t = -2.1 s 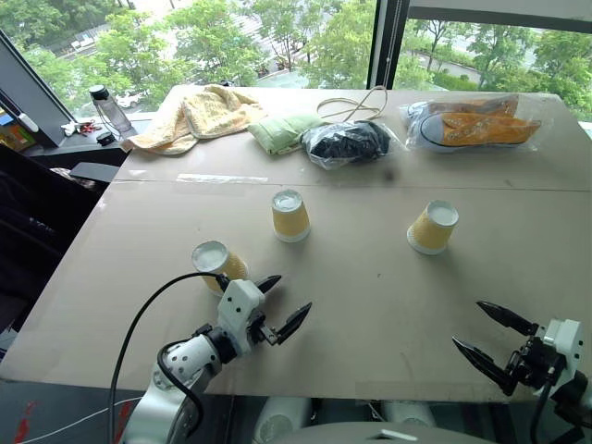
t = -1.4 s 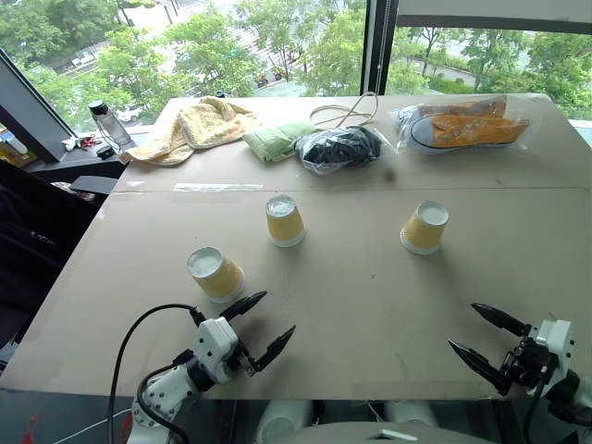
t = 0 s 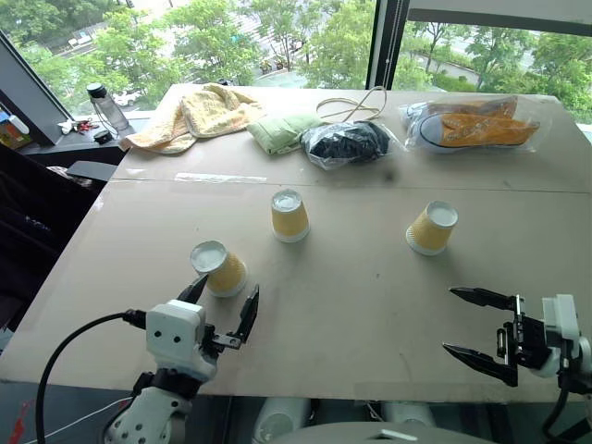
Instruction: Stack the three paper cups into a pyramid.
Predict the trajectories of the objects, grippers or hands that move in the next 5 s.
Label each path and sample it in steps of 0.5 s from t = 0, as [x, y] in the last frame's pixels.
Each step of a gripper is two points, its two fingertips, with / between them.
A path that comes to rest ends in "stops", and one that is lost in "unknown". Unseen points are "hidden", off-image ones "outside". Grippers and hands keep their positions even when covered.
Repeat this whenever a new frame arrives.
yellow paper cup: [219, 269] [216, 264] [213, 258] [212, 258] [214, 253] [251, 253] [316, 258] [346, 253] [354, 249] stops
left gripper: [208, 274]/[258, 284] [185, 263]/[235, 271] [181, 258]/[228, 267] [182, 247]/[229, 256] [186, 234]/[230, 240] [232, 231]/[266, 243] [310, 229]/[334, 255] [344, 223]/[366, 252] [351, 218]/[372, 251] [318, 214]/[341, 258] [288, 208]/[309, 257]
right gripper: [449, 290]/[442, 344] [440, 272]/[432, 328] [436, 260]/[426, 314] [433, 260]/[424, 314] [432, 260]/[422, 312] [435, 260]/[423, 311] [441, 263]/[426, 312] [446, 262]/[430, 310] [452, 253]/[432, 298] [469, 225]/[439, 255] [459, 205]/[426, 224]

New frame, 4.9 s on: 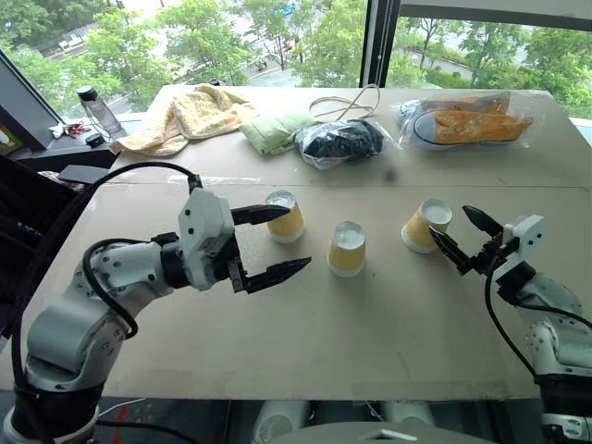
yellow paper cup: [426, 227] [427, 225] [422, 230] [408, 248] [392, 249] [388, 252] [391, 253] stops
left gripper: [290, 210]/[312, 259] [283, 203]/[305, 254] [285, 203]/[306, 254] [286, 207]/[305, 258] [291, 232]/[303, 288] [301, 228]/[311, 286] [282, 215]/[303, 258] [258, 200]/[293, 223] [257, 193]/[294, 210] [266, 191]/[301, 211] [274, 187]/[307, 207]
right gripper: [462, 206]/[429, 227] [449, 203]/[419, 221] [442, 207]/[413, 224] [423, 222]/[397, 242] [407, 224]/[381, 245] [399, 224]/[373, 252] [414, 223]/[388, 262] [427, 220]/[412, 268] [429, 217]/[415, 268] stops

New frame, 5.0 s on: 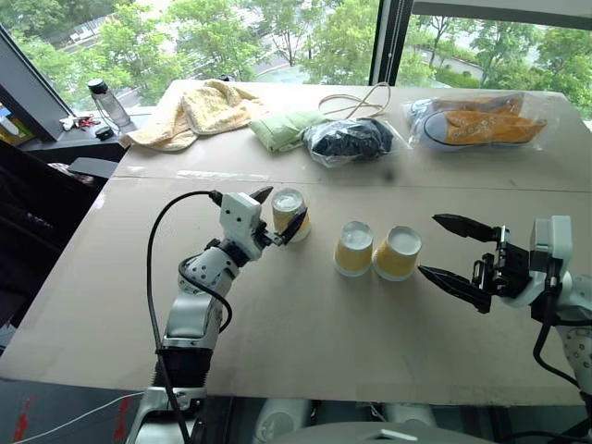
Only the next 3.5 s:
yellow paper cup: [290, 216] [294, 210] [312, 195] [375, 204] [385, 221] [384, 218] [381, 218] [376, 217]
left gripper: [274, 187]/[307, 207] [284, 182]/[306, 193] [306, 164]/[326, 178] [383, 165]/[397, 191] [397, 184]/[408, 212] [391, 170]/[410, 216] [346, 180]/[369, 219] [291, 220]/[314, 252]
right gripper: [432, 217]/[417, 266] [435, 216]/[419, 265] [446, 219]/[428, 266] [469, 230]/[448, 274] [479, 241]/[454, 284] [480, 239]/[453, 282] [476, 243]/[452, 283] [475, 247]/[451, 282]

